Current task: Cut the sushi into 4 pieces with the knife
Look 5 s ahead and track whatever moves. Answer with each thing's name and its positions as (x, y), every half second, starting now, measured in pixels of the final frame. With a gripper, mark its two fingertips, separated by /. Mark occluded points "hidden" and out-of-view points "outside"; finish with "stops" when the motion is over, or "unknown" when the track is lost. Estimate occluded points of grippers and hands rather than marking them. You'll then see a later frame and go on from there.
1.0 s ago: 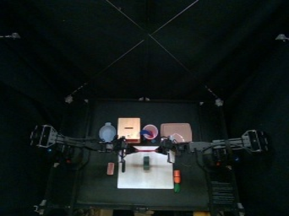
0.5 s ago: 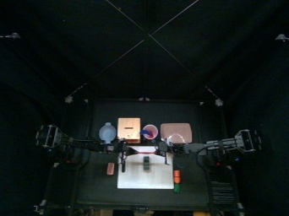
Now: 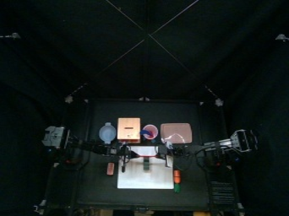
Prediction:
red knife: (146, 156) (146, 158) (146, 159) (146, 159) (146, 158) (146, 156) (145, 161) (145, 161) (145, 162) stops
sushi piece with green filling: (146, 158) (146, 158) (146, 158) (146, 157) (146, 154) (146, 152) stops
robot's left gripper: (137, 156)/(137, 157) (137, 158)/(137, 160) (137, 158)/(137, 160) (137, 158)/(137, 160) (138, 155)/(138, 156) (138, 152)/(138, 154) (137, 161)/(137, 162) stops
robot's right gripper: (159, 158)/(159, 157) (160, 160)/(160, 159) (160, 160)/(160, 160) (160, 160)/(160, 160) (160, 157)/(160, 157) (160, 156)/(160, 156) (160, 162)/(160, 161) stops

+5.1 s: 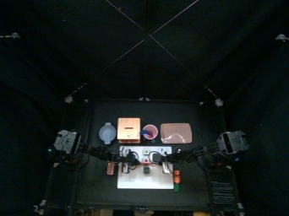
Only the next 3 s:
red knife: (146, 164) (145, 160) (145, 163) (145, 166) (145, 169) (145, 171) (145, 172)
robot's left gripper: (138, 161)/(138, 163) (139, 157)/(138, 158) (137, 166)/(137, 167) (137, 169)/(137, 170) (137, 170)/(137, 171) (137, 172)/(137, 174) (137, 172)/(137, 174)
robot's right gripper: (160, 163)/(160, 163) (160, 160)/(160, 159) (160, 166)/(160, 165) (160, 168)/(160, 167) (160, 168)/(160, 168) stops

